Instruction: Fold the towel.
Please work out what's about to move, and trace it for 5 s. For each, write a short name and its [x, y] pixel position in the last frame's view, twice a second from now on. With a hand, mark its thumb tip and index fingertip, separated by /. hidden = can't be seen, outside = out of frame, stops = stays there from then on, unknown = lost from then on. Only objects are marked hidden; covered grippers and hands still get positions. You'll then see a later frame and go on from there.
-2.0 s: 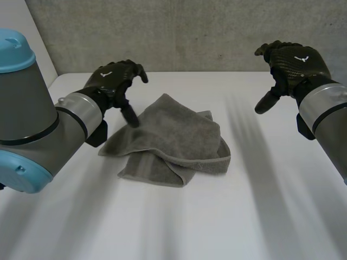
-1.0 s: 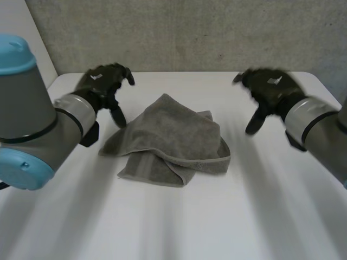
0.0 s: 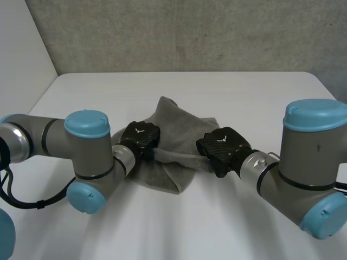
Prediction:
gray towel: [169, 146] [169, 147] [163, 38] [158, 59] [165, 133] stops
left hand: [151, 157]/[156, 147] [132, 122]/[137, 114] outside outside [98, 154]/[95, 136] [90, 147]/[87, 133] [91, 152]/[88, 136] stops
right hand: [216, 171]/[202, 155] [227, 151]/[207, 136] outside [212, 68]/[200, 46] [230, 182]/[206, 142] [248, 174]/[228, 137] [248, 174]/[229, 138] [247, 162]/[233, 136] [248, 152]/[237, 134] [240, 153]/[231, 136] [241, 154]/[231, 139]

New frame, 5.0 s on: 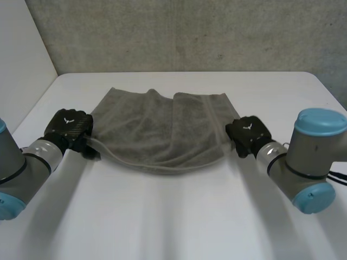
gray towel: [165, 131] [173, 116] [170, 118] [168, 50] [169, 108] [171, 122] [172, 125] [171, 134] [171, 143] stops
left hand: [92, 152]/[90, 137] [58, 93]/[65, 81] [61, 125]/[67, 115] outside [80, 141]/[87, 128] [75, 145]/[81, 130] [75, 159]/[82, 145] [45, 122]/[51, 113] [55, 123]/[60, 115] [84, 127]/[92, 109] [88, 125]/[97, 92]
right hand: [241, 154]/[231, 139] [268, 94]/[255, 77] [270, 110]/[258, 95] outside [274, 138]/[265, 122] [281, 140]/[273, 125] [284, 142]/[276, 127] [297, 143]/[283, 128] [303, 138]/[288, 123] [275, 136]/[264, 115] [273, 145]/[259, 110]

